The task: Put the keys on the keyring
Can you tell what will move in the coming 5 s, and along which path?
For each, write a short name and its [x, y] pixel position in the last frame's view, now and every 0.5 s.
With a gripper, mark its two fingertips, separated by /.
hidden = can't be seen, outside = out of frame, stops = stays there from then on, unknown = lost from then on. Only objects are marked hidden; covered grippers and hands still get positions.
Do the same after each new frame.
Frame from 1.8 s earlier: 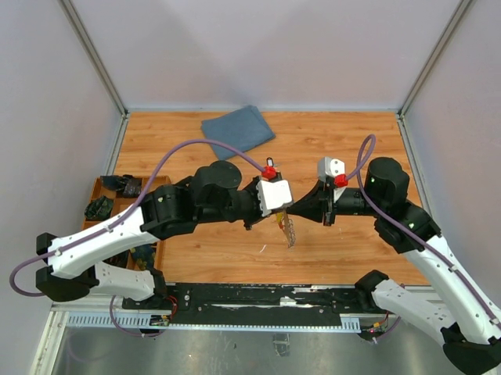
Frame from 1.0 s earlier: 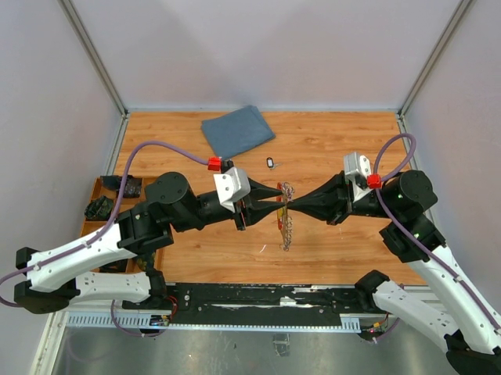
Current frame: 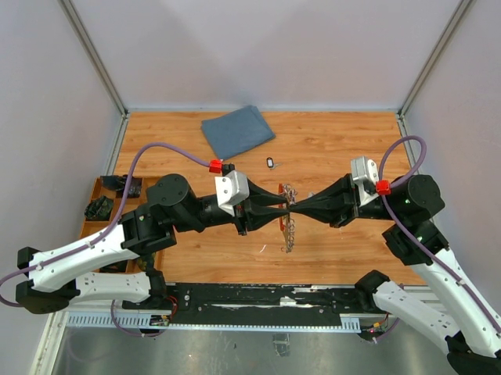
metal keyring holder with red handle, rings and tagged keys: [287, 218] [287, 222] [288, 226] [289, 230] [290, 232] [291, 234] [287, 230] [287, 227] [289, 225] stops
robot's left gripper: [287, 201]/[289, 210] [291, 208]/[291, 208] [290, 212]/[290, 212] [289, 218]/[289, 218] [289, 217]/[289, 217] [289, 218]/[289, 218] [290, 214]/[290, 217] [290, 208]/[292, 217] [292, 209]/[293, 213] [291, 207]/[293, 214] [293, 211]/[293, 211]
robot's right gripper: [290, 206]/[290, 206] [292, 209]/[291, 206] [299, 220]/[298, 210] [293, 220]/[293, 209] [291, 218]/[290, 213] [291, 217]/[291, 216] [293, 214]/[293, 214] [294, 210]/[294, 209] stops

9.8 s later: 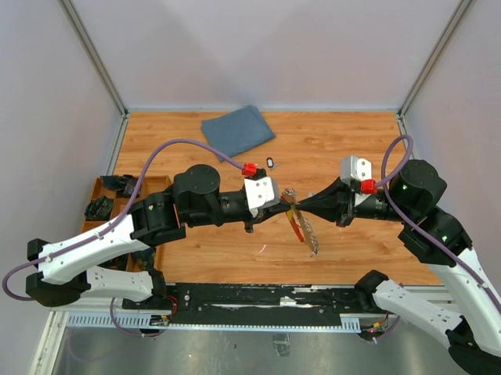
metal keyring holder with red handle, rings and tagged keys: [301, 222] [299, 223] [297, 224] [295, 225] [292, 228] [290, 228] [284, 225] [276, 231] [279, 229] stops
robot's left gripper: [290, 207]/[290, 207] [290, 207]/[291, 212] [288, 206]/[291, 216] [290, 203]/[293, 220] [294, 207]/[295, 216] [296, 214]/[296, 214] [286, 212]/[286, 212] [276, 215]/[276, 215] stops
robot's right gripper: [296, 205]/[296, 205] [294, 202]/[294, 202] [295, 205]/[295, 204] [294, 208]/[294, 207] [293, 209]/[293, 209] [294, 211]/[294, 208] [296, 215]/[297, 204] [287, 218]/[287, 208] [281, 214]/[282, 206] [280, 216]/[280, 210] [280, 213]/[280, 213]

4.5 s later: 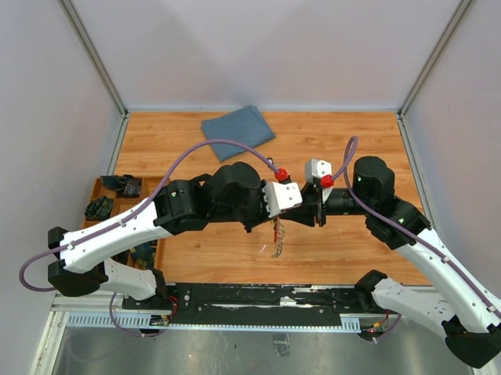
metal keyring holder with red handle, rings and tagged keys: [278, 228] [279, 227] [281, 226] [283, 223] [283, 225] [282, 226] [282, 227] stops
robot's left gripper: [276, 213]/[276, 213] [276, 213]/[276, 213] [274, 205]/[276, 212] [277, 205]/[280, 215] [277, 203]/[280, 213] [280, 212]/[281, 214] [281, 213]/[281, 213] [281, 210]/[281, 210] [282, 210]/[282, 210] [283, 208]/[285, 217] [285, 206]/[287, 219]
robot's right gripper: [280, 216]/[280, 210] [280, 213]/[280, 213] [285, 211]/[285, 211] [287, 208]/[287, 208] [288, 212]/[288, 211] [288, 212]/[288, 212] [288, 213]/[288, 212] [289, 211]/[289, 210] stops

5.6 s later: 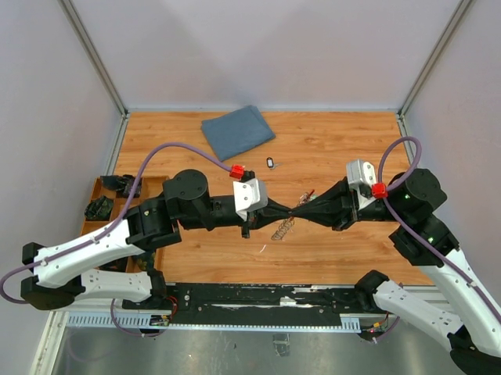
metal keyring holder with red handle, rings and tagged keys: [293, 215] [287, 227] [283, 230] stops
robot's left gripper: [291, 213]/[291, 213] [284, 212]/[284, 212] [277, 214]/[277, 214] [277, 214]/[277, 214] [277, 214]/[277, 214] [277, 209]/[279, 216] [277, 211]/[279, 219] [279, 211]/[280, 218] [281, 215]/[281, 222] [281, 219]/[281, 220] [282, 219]/[282, 219]
robot's right gripper: [290, 211]/[290, 210] [295, 217]/[295, 207] [286, 217]/[286, 207] [280, 213]/[281, 205] [278, 214]/[278, 211] [280, 215]/[280, 215] [286, 214]/[286, 213] [286, 217]/[286, 216] stops

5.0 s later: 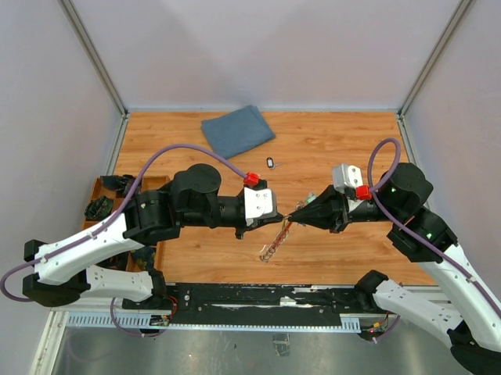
robot's left gripper: [282, 219]/[282, 219] [285, 220]/[285, 220] [285, 215]/[286, 223] [288, 216]/[288, 224] [290, 217]/[290, 217] [280, 210]/[280, 210] [269, 213]/[269, 213] [269, 214]/[269, 214] [269, 216]/[269, 216] [268, 216]/[268, 216] [265, 204]/[267, 212]
robot's right gripper: [288, 217]/[288, 217] [289, 214]/[289, 214] [289, 214]/[289, 213] [289, 214]/[289, 213] [290, 214]/[290, 214] [292, 219]/[293, 207] [284, 219]/[285, 209] [275, 221]/[276, 211] [273, 217]/[274, 209] [272, 215]/[272, 214] [280, 212]/[280, 212]

